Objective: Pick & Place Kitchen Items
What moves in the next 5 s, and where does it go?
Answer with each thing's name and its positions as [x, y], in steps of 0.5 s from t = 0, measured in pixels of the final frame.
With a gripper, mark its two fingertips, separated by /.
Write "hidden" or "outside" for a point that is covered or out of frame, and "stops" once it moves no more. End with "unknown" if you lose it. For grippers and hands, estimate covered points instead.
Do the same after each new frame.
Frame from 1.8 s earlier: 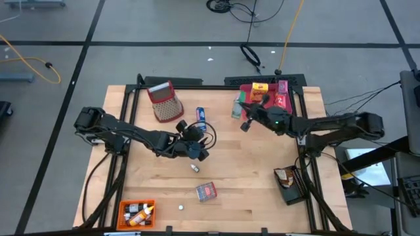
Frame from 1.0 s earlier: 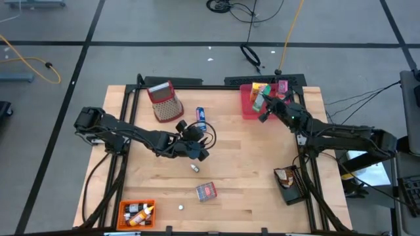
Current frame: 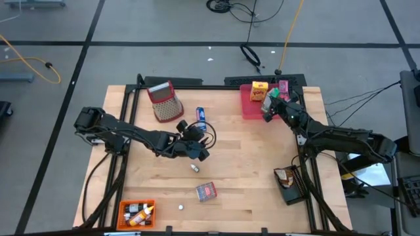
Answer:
blue box: [201, 119] [201, 119] [201, 119] [201, 119] [201, 119] [201, 119] [201, 119] [201, 119] [203, 119] [214, 127] [223, 139]
robot's left gripper: [203, 130]/[208, 137] [203, 130]/[208, 137] [203, 130]/[208, 137] [203, 130]/[208, 137] [203, 126]/[208, 132] [194, 124]/[200, 129] [195, 122]/[201, 127] [195, 118]/[202, 122] [199, 121]/[199, 121] [208, 128]/[208, 128] [220, 140]/[220, 140]
robot's right gripper: [270, 96]/[270, 96] [273, 95]/[275, 94] [269, 98]/[275, 94] [268, 97]/[277, 92] [254, 116]/[257, 109] [250, 123]/[253, 116] [249, 124]/[252, 116] [249, 124]/[252, 116] [249, 123]/[252, 117] [249, 125]/[251, 119] [250, 138]/[249, 131]

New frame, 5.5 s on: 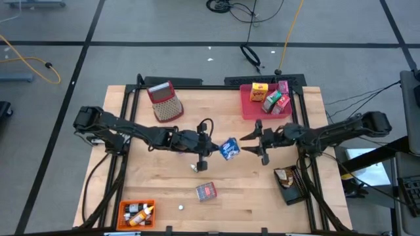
blue box: [229, 149] [226, 161] [224, 160] [225, 162] [225, 162] [225, 159] [229, 147] [240, 115] [255, 100] stops
robot's left gripper: [221, 149]/[221, 149] [218, 159]/[218, 159] [216, 158]/[216, 158] [217, 160]/[217, 160] [217, 160]/[217, 160] [216, 157]/[216, 158] [205, 142]/[205, 143] [202, 147]/[202, 148] stops
robot's right gripper: [241, 147]/[240, 139] [234, 158]/[231, 146] [237, 159]/[234, 146] [231, 161]/[227, 148] [227, 162]/[224, 153] [226, 157]/[226, 157] [230, 148]/[230, 148] [243, 109]/[243, 109] [260, 96]/[260, 96] [262, 94]/[262, 93] [257, 95]/[259, 95]

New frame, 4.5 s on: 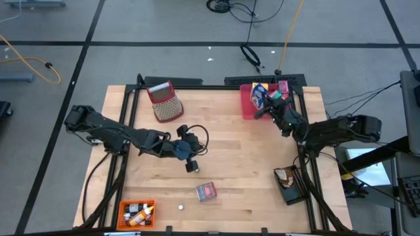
blue box: [259, 96] [256, 98] [257, 103] stops
robot's left gripper: [204, 146]/[204, 147] [204, 146]/[204, 147] [204, 146]/[204, 147] [203, 147]/[203, 148] [196, 157]/[196, 162] [186, 151]/[189, 162] [180, 139]/[184, 150] [179, 138]/[183, 148] [181, 142]/[185, 152] [183, 145]/[186, 152] [195, 152]/[196, 159]
robot's right gripper: [262, 94]/[262, 93] [257, 95]/[259, 95] [255, 96]/[261, 93] [253, 97]/[260, 93] [248, 111]/[254, 105] [246, 123]/[250, 115] [246, 123]/[250, 115] [245, 123]/[249, 116] [245, 124]/[249, 116] [245, 124]/[249, 116] [242, 136]/[243, 127]

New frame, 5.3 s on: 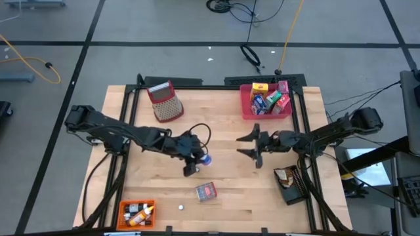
blue and white bottle with dark cap: [203, 157] [207, 157] [214, 162] [221, 166] [227, 169] [232, 167] [233, 167] [232, 168] [236, 167] [240, 166] [271, 170]
robot's left gripper: [203, 153]/[204, 161] [208, 152]/[209, 161] [217, 157]/[217, 166] [228, 161]/[228, 171] [226, 161]/[226, 170] [234, 159]/[234, 168] [231, 160]/[231, 170] [231, 160]/[231, 170] [231, 162]/[230, 174] [224, 160]/[224, 176] [219, 163]/[219, 178]
robot's right gripper: [237, 149]/[237, 140] [236, 165]/[234, 155] [235, 166]/[234, 157] [228, 172]/[226, 163] [225, 176]/[224, 167] [226, 178]/[224, 166] [225, 175]/[224, 167] [225, 175]/[224, 167] [225, 175]/[224, 168] [233, 173]/[232, 166] [262, 176]/[262, 168]

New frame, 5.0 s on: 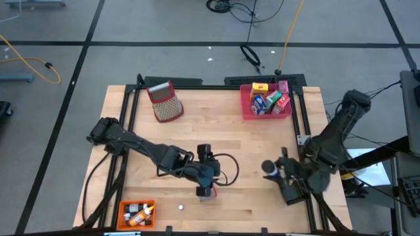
blue and white bottle with dark cap: [271, 170] [283, 180] [289, 181] [287, 178] [286, 186] [287, 190] [293, 192] stops
robot's left gripper: [219, 163]/[219, 178] [219, 163]/[219, 179] [219, 163]/[220, 178] [220, 163]/[221, 179] [220, 163]/[221, 178] [220, 163]/[221, 178] [220, 163]/[221, 179] [205, 167]/[206, 182] [194, 161]/[192, 174] [197, 159]/[194, 172] [198, 163]/[194, 175]
robot's right gripper: [262, 176]/[262, 168] [277, 187]/[276, 180] [284, 190]/[283, 182] [283, 188]/[282, 181] [284, 192]/[281, 181] [286, 195]/[282, 184] [286, 195]/[281, 183] [269, 193]/[264, 180] [260, 190]/[255, 178] stops

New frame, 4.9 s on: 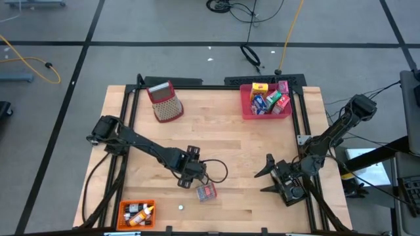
robot's left gripper: [197, 162]/[194, 174] [196, 164]/[193, 173] [195, 168]/[194, 169] [188, 171]/[188, 171] [187, 183]/[187, 184] [191, 190]/[191, 199] [192, 190]/[192, 199] [190, 190]/[190, 197] [188, 191]/[188, 193] [172, 193]/[172, 195] [145, 213]/[146, 215]

